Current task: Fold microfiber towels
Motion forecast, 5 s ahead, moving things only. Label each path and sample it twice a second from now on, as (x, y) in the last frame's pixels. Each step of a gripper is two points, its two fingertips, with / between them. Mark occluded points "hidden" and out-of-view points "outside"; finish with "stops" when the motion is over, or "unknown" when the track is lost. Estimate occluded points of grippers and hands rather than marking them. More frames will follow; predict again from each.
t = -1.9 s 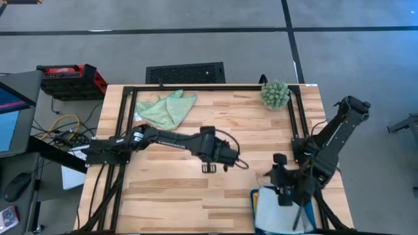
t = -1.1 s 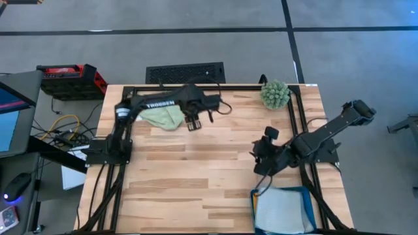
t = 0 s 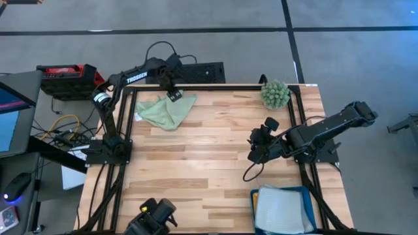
green microfiber towel: (167, 110) (167, 110) (167, 110) (167, 110) (167, 110) (167, 111) (167, 111) (170, 115) (177, 123) (175, 129) (178, 142)
robot's left gripper: (171, 91)/(174, 95) (171, 90)/(174, 95) (171, 97)/(174, 101) (168, 102)/(170, 106) (172, 105)/(173, 110) (170, 103)/(170, 104) (179, 108)/(179, 108) (189, 117)/(189, 117) (193, 140)/(193, 140) (189, 156)/(189, 156) (184, 172)/(184, 172)
robot's right gripper: (248, 140)/(252, 131) (247, 136)/(252, 128) (246, 133)/(251, 125) (246, 133)/(251, 125) (246, 133)/(251, 125) (246, 133)/(251, 125) (246, 133)/(251, 124) (245, 134)/(249, 125) (232, 146)/(235, 137) (218, 155)/(219, 145) (218, 170)/(216, 160)

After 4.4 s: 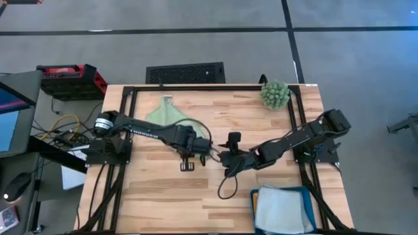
green microfiber towel: (175, 127) (177, 140) (179, 148) (180, 149) stops
robot's left gripper: (190, 152)/(190, 152) (184, 170)/(184, 170) (181, 174)/(182, 178) (179, 179)/(182, 187) (204, 175)/(204, 183) (211, 168)/(212, 175) (210, 167)/(211, 174) (208, 170)/(209, 174) (210, 165)/(210, 165) (204, 149)/(204, 150) (199, 151)/(199, 151)
robot's right gripper: (218, 154)/(219, 145) (218, 169)/(217, 159) (218, 171)/(216, 161) (219, 171)/(217, 161) (221, 175)/(219, 165) (226, 181)/(224, 170) (228, 184)/(226, 173) (228, 184)/(226, 173) (233, 184)/(229, 174) (223, 188)/(220, 178) (212, 192)/(207, 183)

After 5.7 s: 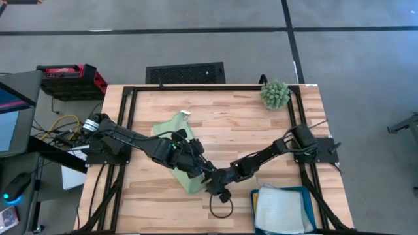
green microfiber towel: (181, 152) (181, 152) (180, 147) (187, 131) (193, 116) (200, 100) (167, 98) (175, 101) (178, 104) (180, 108) (180, 108)
robot's left gripper: (197, 150)/(197, 150) (195, 150)/(195, 150) (188, 148)/(188, 148) (184, 136)/(184, 136) (174, 108)/(174, 108) (163, 72)/(163, 72) (173, 70)/(173, 70) (174, 70)/(174, 70) (182, 79)/(182, 79) (184, 85)/(184, 85) (182, 84)/(182, 84)
robot's right gripper: (206, 191)/(201, 183) (205, 186)/(204, 184) (210, 172)/(209, 172) (219, 154)/(219, 154) (237, 117)/(237, 117) (250, 80)/(250, 80) (237, 93)/(237, 92) (212, 109)/(214, 102) (195, 109)/(198, 100) (189, 114)/(191, 106) (194, 127)/(194, 121)

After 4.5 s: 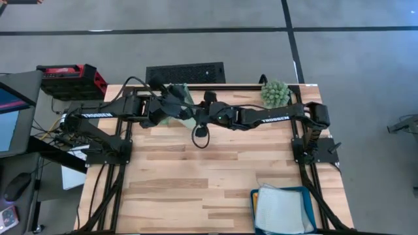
green microfiber towel: (180, 108) (180, 108) (182, 108) (185, 110) (196, 115) (206, 107) (211, 89) (214, 93) (215, 110) (216, 128) (217, 134)
robot's left gripper: (184, 85)/(184, 85) (182, 84)/(182, 84) (182, 80)/(182, 80) (181, 79)/(181, 79) (175, 81)/(175, 81) (168, 84)/(168, 84) (174, 65)/(174, 65) (177, 75)/(177, 75) (179, 117)/(179, 117) (181, 142)/(181, 142) (182, 147)/(182, 147)
robot's right gripper: (189, 114)/(191, 106) (194, 127)/(194, 121) (197, 131)/(197, 125) (199, 131)/(199, 130) (220, 126)/(220, 126) (237, 102)/(237, 102) (244, 72)/(244, 72) (249, 87)/(249, 87) (245, 125)/(245, 125) (245, 152)/(245, 152) (245, 154)/(245, 154)

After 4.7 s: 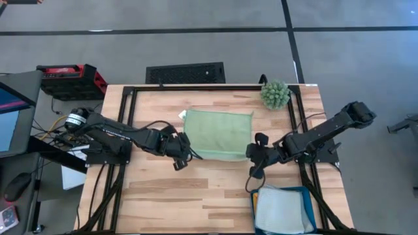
robot's left gripper: (183, 147)/(183, 147) (182, 142)/(182, 142) (185, 129)/(185, 129) (185, 120)/(185, 120) (189, 119)/(189, 119) (189, 118)/(189, 118) (189, 116)/(189, 116) (186, 112)/(189, 115) (183, 106)/(187, 111) (187, 116)/(190, 121) (188, 137)/(187, 143)
robot's right gripper: (246, 156)/(246, 156) (245, 148)/(245, 148) (247, 134)/(248, 134) (249, 123)/(250, 123) (251, 122)/(251, 122) (250, 126)/(251, 125) (249, 125)/(250, 125) (250, 123)/(253, 118) (248, 115)/(254, 109) (248, 114)/(253, 109) (241, 129)/(244, 122)

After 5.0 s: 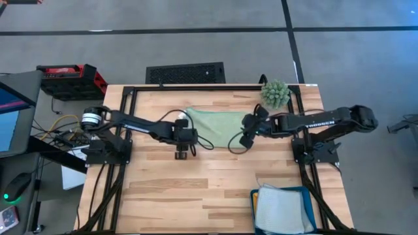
green microfiber towel: (217, 129) (217, 129) (217, 129) (224, 129) (231, 130) (236, 130) stops
robot's left gripper: (188, 137)/(187, 143) (187, 135)/(186, 141) (187, 136)/(187, 136) (213, 127)/(213, 127) (236, 123)/(236, 123) (245, 125)/(245, 125) (247, 125)/(247, 126) (248, 126)/(247, 131) (245, 129)/(243, 136) (227, 143)/(225, 150) (228, 144)/(228, 150)
robot's right gripper: (241, 129)/(244, 122) (238, 137)/(241, 130) (242, 135)/(245, 128) (248, 133)/(251, 126) (252, 132)/(255, 125) (257, 131)/(260, 124) (257, 131)/(260, 124) (257, 131)/(260, 124) (258, 132)/(261, 125) (257, 147)/(257, 140) (255, 152)/(254, 144)

